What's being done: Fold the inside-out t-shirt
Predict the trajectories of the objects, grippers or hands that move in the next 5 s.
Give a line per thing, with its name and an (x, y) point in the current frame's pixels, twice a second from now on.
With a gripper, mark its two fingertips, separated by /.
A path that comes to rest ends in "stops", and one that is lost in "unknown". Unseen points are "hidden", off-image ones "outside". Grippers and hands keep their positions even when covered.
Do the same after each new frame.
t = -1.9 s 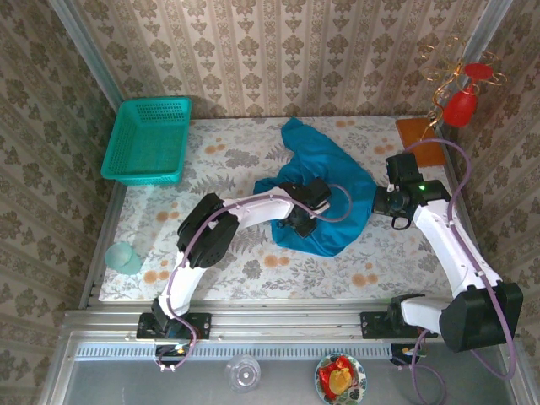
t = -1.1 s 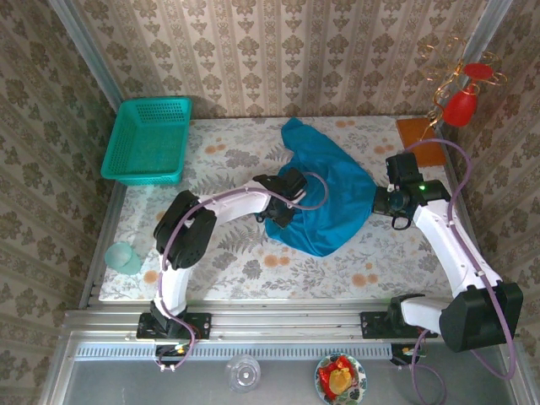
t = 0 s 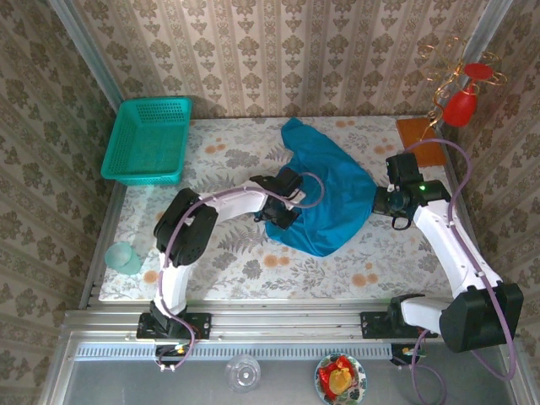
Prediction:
blue t-shirt: (321, 192) (301, 160) (349, 150) (331, 141) (313, 133) (300, 116) (309, 136) (305, 188) (301, 206) stops
robot's left gripper: (285, 223)/(285, 223) (224, 136)/(224, 136) (222, 134)/(223, 134) (184, 84)/(184, 84) (186, 77)/(187, 77) (191, 57)/(191, 57) (184, 61)/(184, 61) (226, 229)/(227, 229) (218, 266)/(224, 262) (218, 256)/(228, 250) (223, 257)/(233, 253)
robot's right gripper: (385, 205)/(385, 205) (390, 172)/(390, 172) (460, 81)/(460, 82) (425, 97)/(425, 97) (434, 88)/(434, 89) (415, 59)/(415, 59) (420, 72)/(420, 72) (376, 224)/(376, 224) (373, 258)/(373, 258) (372, 257)/(372, 257) (372, 253)/(372, 253)

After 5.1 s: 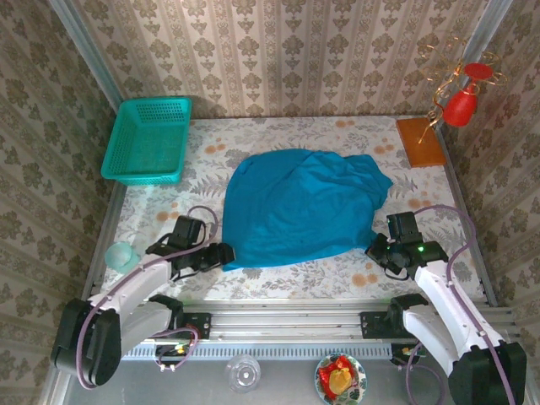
blue t-shirt: (300, 207) (300, 207) (300, 207) (300, 205) (300, 205) (300, 205) (299, 202) (298, 187) (296, 172) (302, 161) (324, 160)
robot's left gripper: (223, 261)/(233, 257) (222, 268)/(234, 263) (233, 264)/(233, 264) (225, 256)/(225, 256) (224, 256)/(224, 256) (224, 256)/(224, 256) (223, 254)/(223, 254) (220, 224)/(220, 223) (168, 104)/(168, 104) (174, 108)/(174, 108) (141, 78)/(141, 78)
robot's right gripper: (372, 253)/(372, 253) (371, 250)/(371, 250) (354, 244)/(354, 244) (305, 238)/(317, 239) (356, 250)/(367, 254) (348, 252)/(356, 255) (350, 251)/(350, 251) (370, 193)/(371, 193) (427, 110)/(427, 110) (534, 47)/(534, 47) (472, 69)/(472, 69)

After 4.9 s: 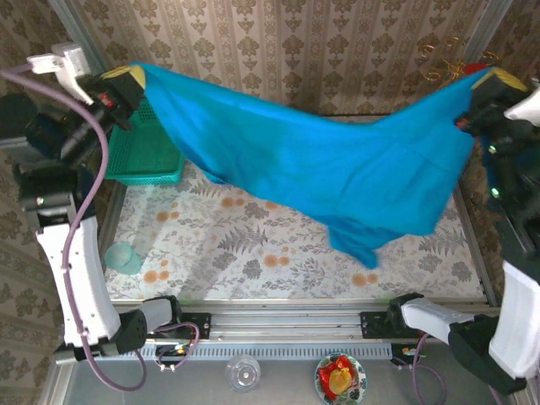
blue t-shirt: (329, 162) (301, 153) (337, 173) (308, 190) (308, 67) (306, 118) (306, 165) (304, 183) (304, 192) stops
robot's left gripper: (142, 69)/(142, 69) (141, 82)/(141, 82) (125, 88)/(125, 88) (173, 86)/(173, 86) (166, 5)/(166, 5) (187, 79)/(187, 79) (219, 197)/(219, 197) (206, 229)/(206, 229) (199, 243)/(208, 238) (205, 236)/(213, 231) (206, 235)/(214, 230)
robot's right gripper: (496, 70)/(496, 71) (499, 75)/(499, 75) outside (455, 55)/(455, 56) outside (433, 76)/(433, 76) (397, 203)/(398, 203) (397, 240)/(397, 240) (391, 251)/(399, 260) (342, 257)/(355, 260) (332, 255)/(348, 258)

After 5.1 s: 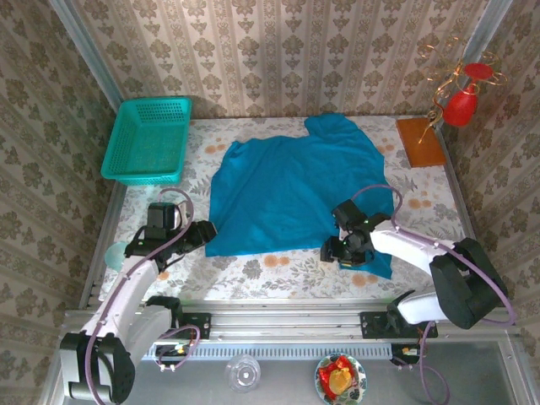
blue t-shirt: (304, 194) (304, 195) (304, 195) (305, 197) (306, 198) (306, 199) (316, 211) (319, 214) stops
robot's left gripper: (206, 235)/(214, 230) (211, 232)/(219, 229) (225, 229)/(233, 226) (214, 254)/(223, 250) (217, 237)/(225, 233) (226, 247)/(232, 244) (226, 258)/(232, 255) (226, 229)/(233, 228) (240, 163)/(248, 166) (248, 153)/(254, 158) (252, 157)/(255, 161)
robot's right gripper: (325, 259)/(342, 262) (330, 238)/(350, 246) (361, 227)/(383, 246) (383, 248)/(401, 270) (370, 216)/(383, 234) (372, 208)/(384, 226) (389, 230)/(399, 251) (376, 213)/(390, 230) (333, 202)/(345, 209) (312, 199)/(325, 205) (301, 202)/(314, 208)

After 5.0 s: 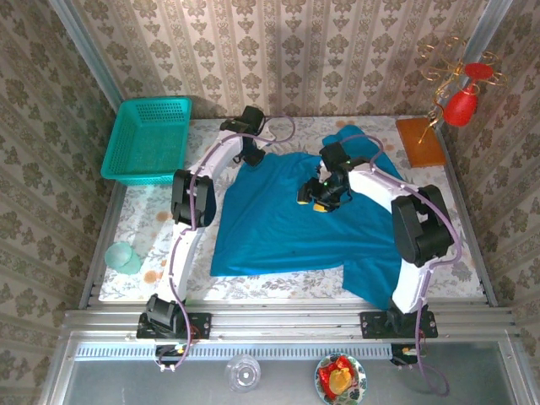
robot's left gripper: (252, 157)/(255, 161) (255, 156)/(258, 159) (256, 160)/(259, 163) (251, 157)/(252, 157) (236, 139)/(236, 139) (233, 132)/(235, 131) (230, 133)/(235, 133) (243, 151)/(248, 156) (247, 162)/(250, 167) (251, 151)/(254, 155) (260, 153)/(263, 158)
robot's right gripper: (301, 202)/(314, 208) (300, 208)/(314, 214) (300, 209)/(313, 214) (301, 209)/(315, 214) (302, 211)/(315, 216) (302, 211)/(315, 216) (301, 211)/(315, 216) (305, 214)/(319, 219) (317, 221)/(331, 227) stops

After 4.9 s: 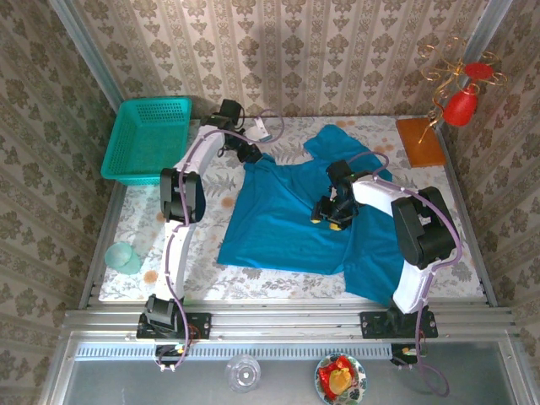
robot's left gripper: (258, 153)/(261, 158) (262, 160)/(265, 164) (257, 149)/(257, 149) (251, 153)/(255, 158) (250, 154)/(253, 158) (252, 160)/(252, 160) (224, 123)/(224, 123) (217, 120)/(223, 117) (233, 172)/(241, 171) (216, 233)/(225, 232) (216, 237)/(223, 235)
robot's right gripper: (316, 222)/(330, 227) (316, 222)/(330, 227) (316, 223)/(330, 228) (316, 223)/(331, 227) (315, 223)/(329, 227) (314, 223)/(329, 228) (314, 224)/(329, 228) (313, 221)/(328, 226) (322, 205)/(338, 210) (336, 213)/(352, 219) (340, 214)/(356, 219)

